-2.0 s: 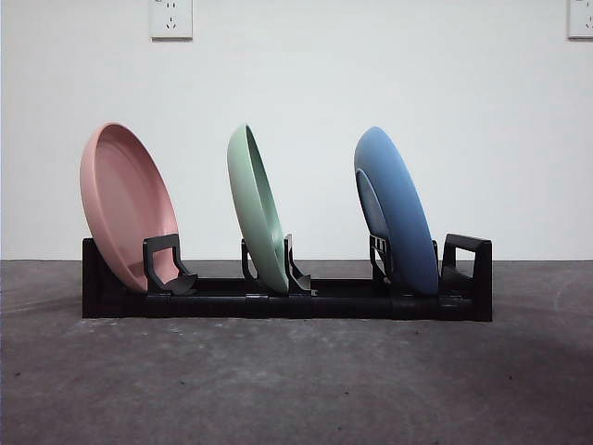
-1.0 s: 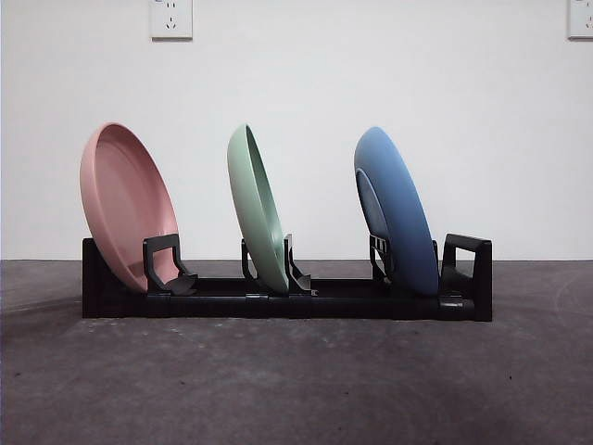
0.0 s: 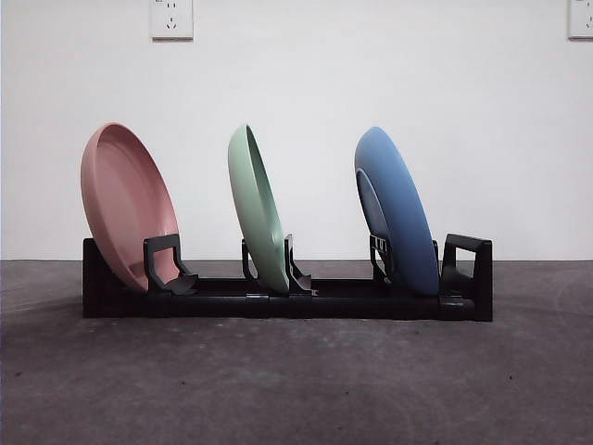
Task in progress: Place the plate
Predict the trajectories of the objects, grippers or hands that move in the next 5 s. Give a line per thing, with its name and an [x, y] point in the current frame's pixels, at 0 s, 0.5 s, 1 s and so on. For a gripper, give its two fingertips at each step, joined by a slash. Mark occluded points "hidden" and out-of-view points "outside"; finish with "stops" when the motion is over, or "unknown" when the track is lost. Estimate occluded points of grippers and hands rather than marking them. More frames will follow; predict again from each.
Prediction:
blue plate: [397, 211] [397, 211] [397, 211] [397, 211] [397, 211] [397, 211] [397, 193] [398, 143] [426, 71] [470, 37] [429, 50]
right gripper: outside outside outside outside [379, 35]/[425, 100] [366, 102]/[395, 133] [367, 114]/[379, 120] [374, 61]/[384, 63] outside outside outside

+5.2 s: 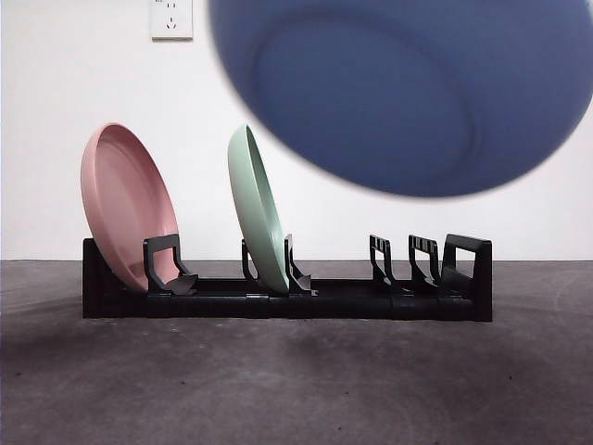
blue plate: [400, 60] [356, 288] [303, 366] [274, 376] [268, 377] stops
left gripper: outside outside outside outside outside outside outside outside outside [63, 89]/[140, 118] [82, 122]/[124, 144]
right gripper: outside [246, 348]/[256, 327] [202, 410]/[213, 389] [146, 440]/[207, 392] [116, 228]/[226, 232] [286, 36]/[377, 55] outside outside outside outside outside

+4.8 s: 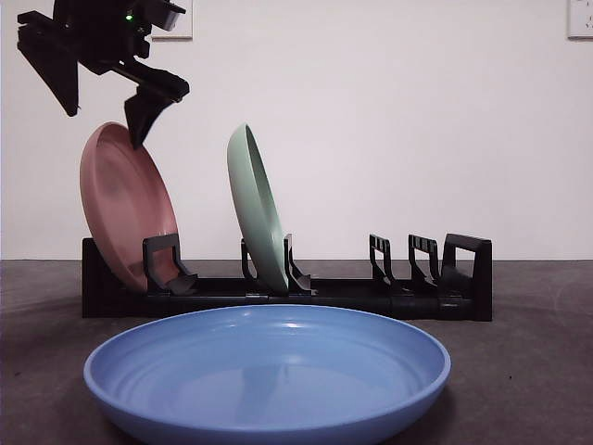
pink plate: [130, 208] [126, 207] [114, 178] [97, 100] [117, 20] hidden hidden [188, 107] [269, 212] [288, 321] [283, 337]
left gripper: [72, 116]/[135, 149] [91, 128]/[109, 139] [81, 103]/[87, 110] [48, 29]/[56, 35] outside outside outside [46, 63]/[57, 51] [148, 197]/[163, 185] [170, 286]/[184, 279] [154, 274]/[190, 253]

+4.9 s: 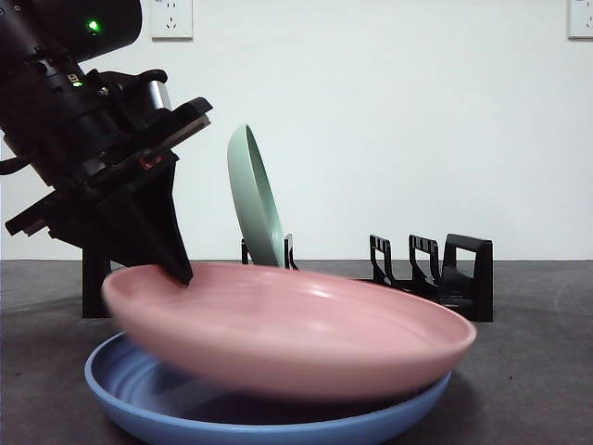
pink plate: [289, 331] [262, 359] stops
green plate: [258, 209] [258, 209] [258, 209] [258, 209] [258, 209] [258, 209] [258, 209] [265, 173] [300, 52] [307, 58] [282, 190]
left gripper: [169, 295]/[187, 285] [100, 197]/[199, 133] outside outside outside outside outside outside outside outside outside
right gripper: outside outside outside outside [228, 6]/[286, 80] [222, 82]/[266, 134] [232, 124]/[253, 143] [228, 130]/[240, 132] outside outside [150, 116]/[186, 96]

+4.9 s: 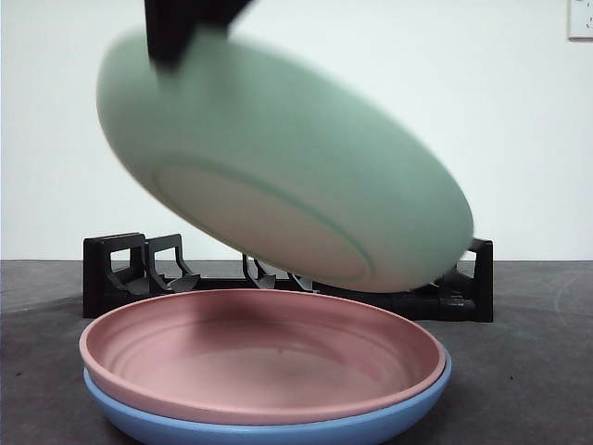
green plate: [284, 160] [275, 265] [267, 348] stops
right gripper: [165, 69]/[183, 57] [112, 236]/[191, 191] [113, 293]/[236, 242] [277, 3]/[383, 33] outside outside outside outside outside outside outside

